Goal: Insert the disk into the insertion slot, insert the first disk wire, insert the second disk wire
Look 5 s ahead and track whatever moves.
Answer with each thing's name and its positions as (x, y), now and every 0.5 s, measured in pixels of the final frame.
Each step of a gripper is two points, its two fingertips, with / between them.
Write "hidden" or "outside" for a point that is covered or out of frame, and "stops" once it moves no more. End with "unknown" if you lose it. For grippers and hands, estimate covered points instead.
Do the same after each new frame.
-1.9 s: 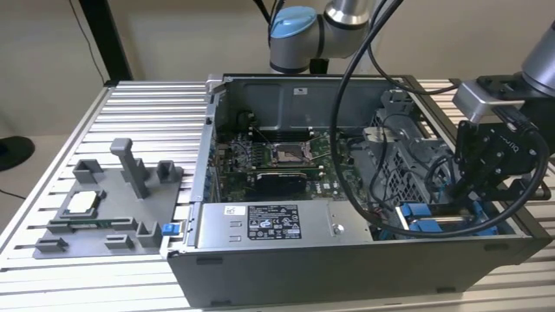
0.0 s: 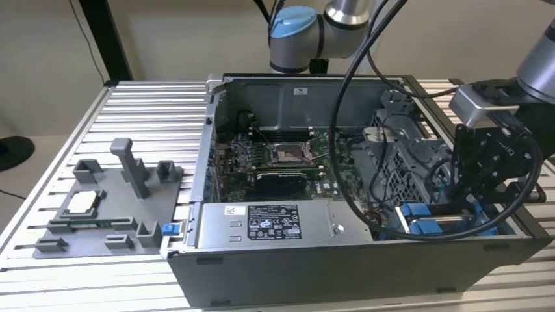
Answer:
gripper: (456, 203)/(456, 203) (444, 175)/(478, 224) (446, 172)/(481, 221) (453, 161)/(491, 211) (458, 154)/(498, 204) (464, 152)/(505, 202) (471, 152)/(513, 201) (470, 154)/(511, 202) (463, 154)/(503, 203) stops

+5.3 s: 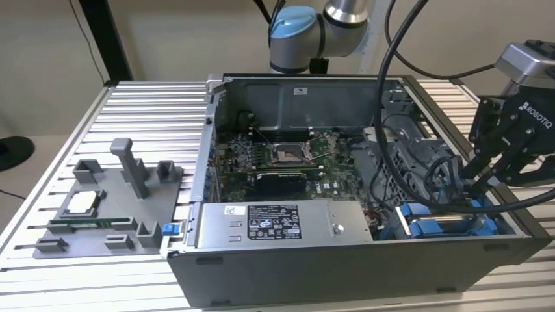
gripper: (459, 154)/(498, 203) (459, 154)/(498, 203) (459, 154)/(498, 203) (459, 154)/(498, 203) (462, 153)/(501, 201) (463, 155)/(502, 203) (462, 157)/(499, 204) (472, 185)/(472, 185) stops

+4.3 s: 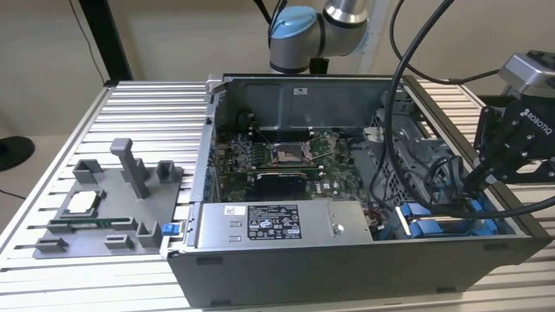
gripper: (472, 185)/(472, 185) (472, 185)/(472, 185) (472, 185)/(472, 185) (461, 157)/(499, 205) (461, 158)/(498, 206) (471, 186)/(471, 186) (472, 181)/(472, 181) (467, 178)/(467, 178) (457, 177)/(457, 177) (453, 179)/(453, 179) (455, 181)/(455, 181)

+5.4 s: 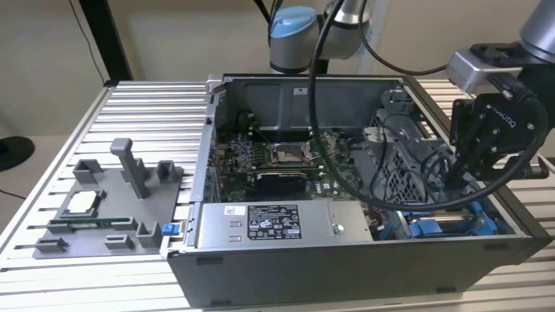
gripper: (453, 182)/(453, 182) (450, 184)/(450, 184) (449, 185)/(449, 185) (449, 186)/(449, 186) (448, 189)/(448, 189) (447, 191)/(447, 191) (448, 192)/(448, 192) stops

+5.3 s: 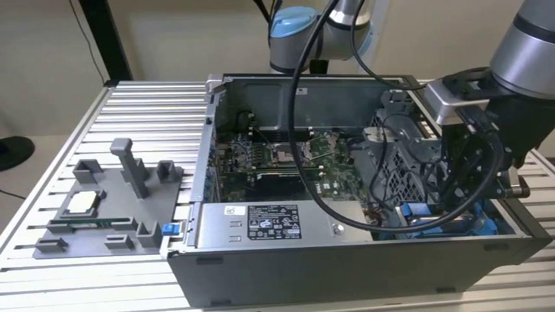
gripper: (448, 196)/(448, 196) (448, 196)/(448, 196) (448, 197)/(448, 197) (448, 198)/(448, 198) (447, 198)/(447, 198) (447, 199)/(447, 199) (446, 200)/(446, 200) (445, 202)/(445, 202) (433, 174)/(465, 224) (436, 170)/(468, 221) (442, 160)/(477, 211)

